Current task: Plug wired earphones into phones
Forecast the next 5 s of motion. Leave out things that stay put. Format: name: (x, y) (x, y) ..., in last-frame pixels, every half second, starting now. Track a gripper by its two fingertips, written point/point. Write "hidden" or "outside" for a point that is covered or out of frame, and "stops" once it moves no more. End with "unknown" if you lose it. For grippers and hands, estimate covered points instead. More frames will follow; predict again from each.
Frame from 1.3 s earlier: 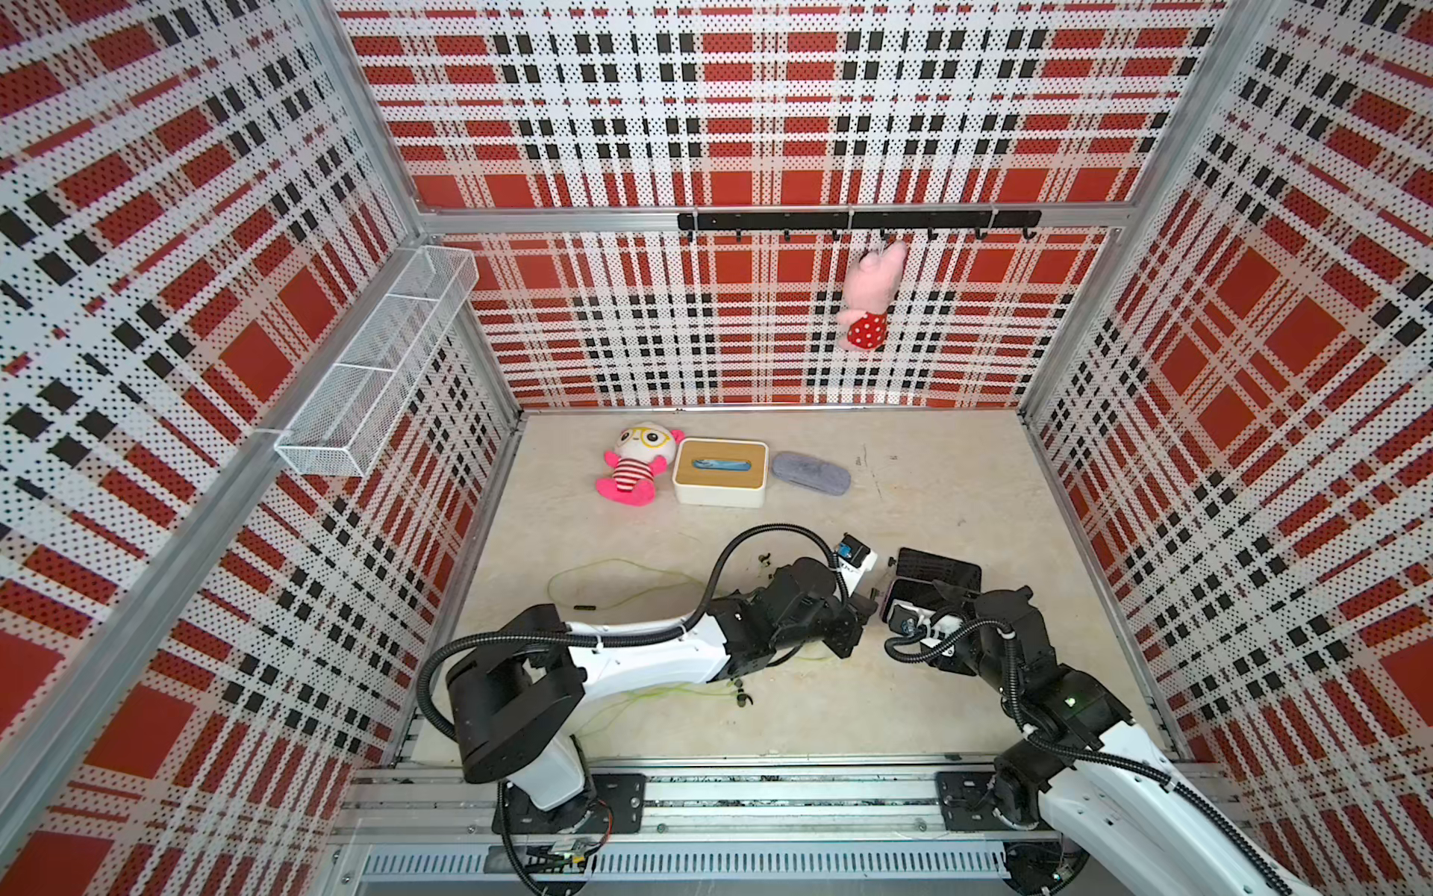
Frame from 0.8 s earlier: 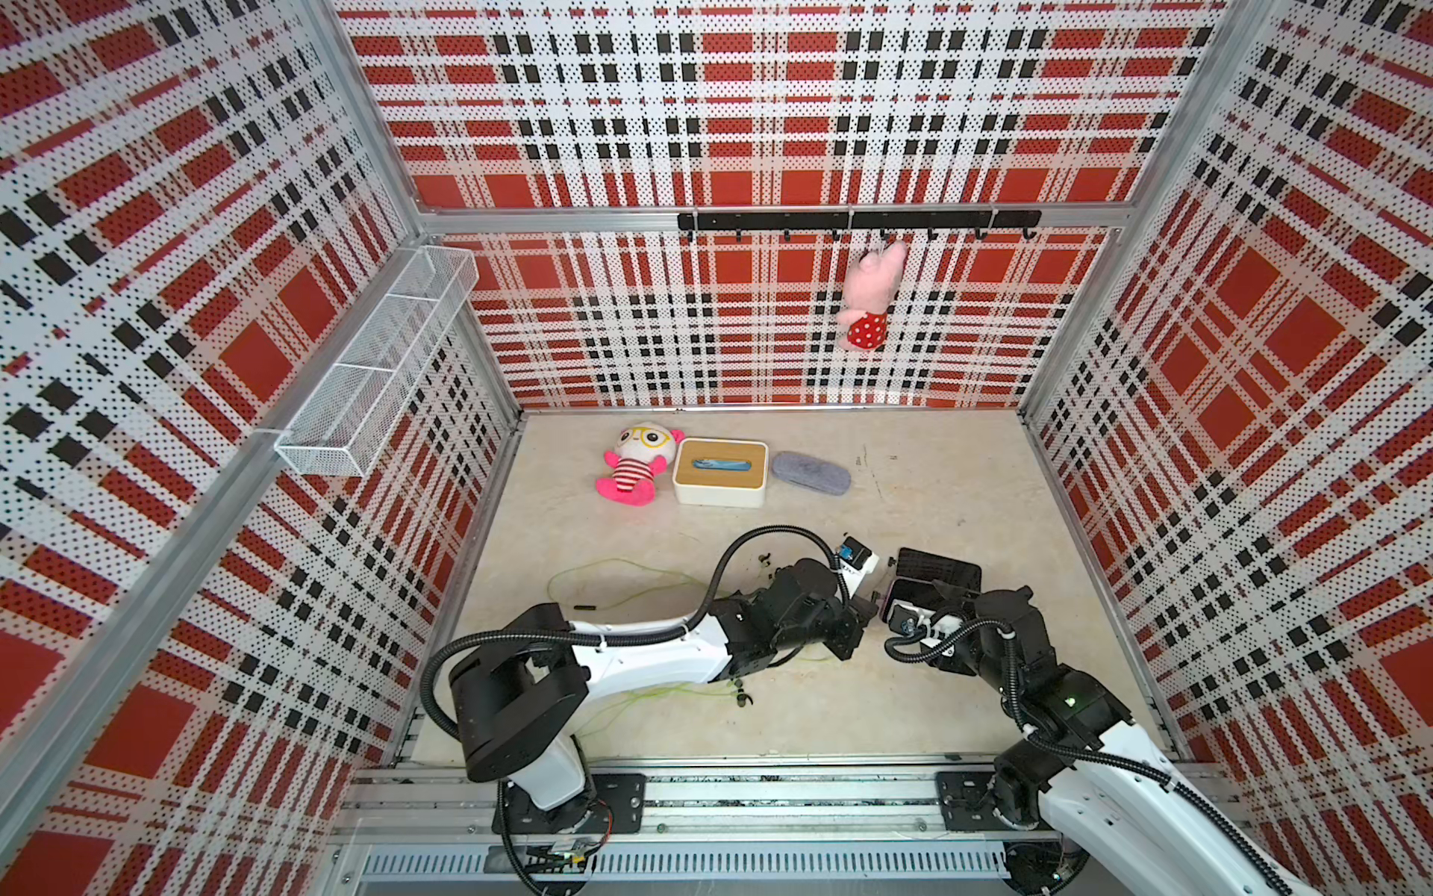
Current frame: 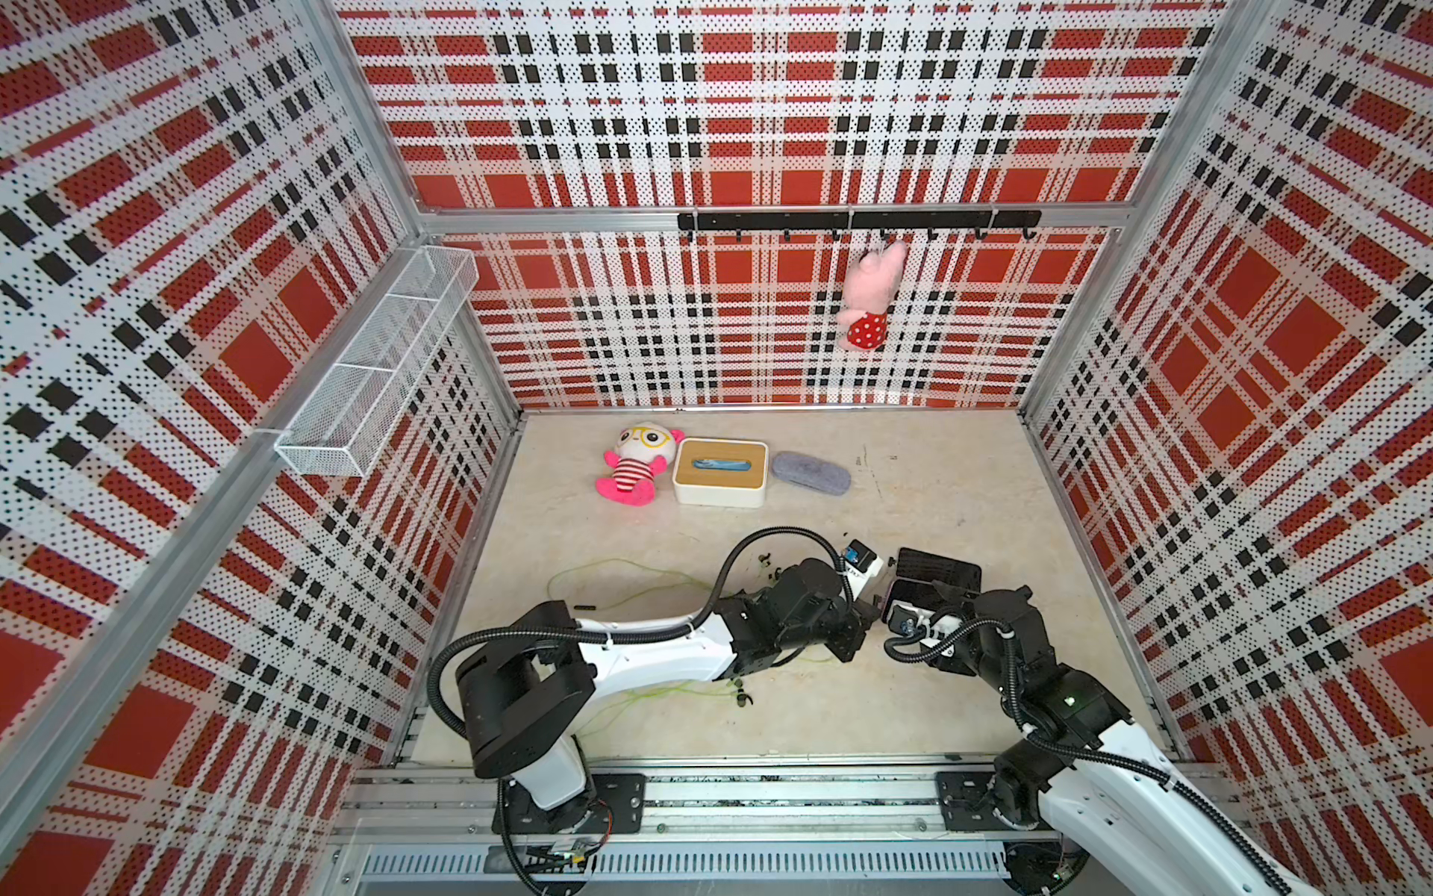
robot's left gripper: (877, 614)/(877, 615) (875, 622)/(876, 623) (877, 629)/(878, 630) (854, 616)/(874, 637) (811, 591)/(839, 614) (766, 566)/(797, 585) (719, 539)/(766, 559) (540, 546)/(597, 521) (519, 551)/(572, 528) (554, 529)/(608, 518) (546, 528)/(602, 514)
robot's right gripper: (920, 626)/(936, 585) (924, 630)/(935, 588) (925, 631)/(932, 590) (924, 633)/(931, 591) (940, 662)/(945, 619) (946, 679)/(948, 636) (924, 642)/(946, 584) (938, 553)/(1003, 552) (944, 523)/(1004, 527) stops

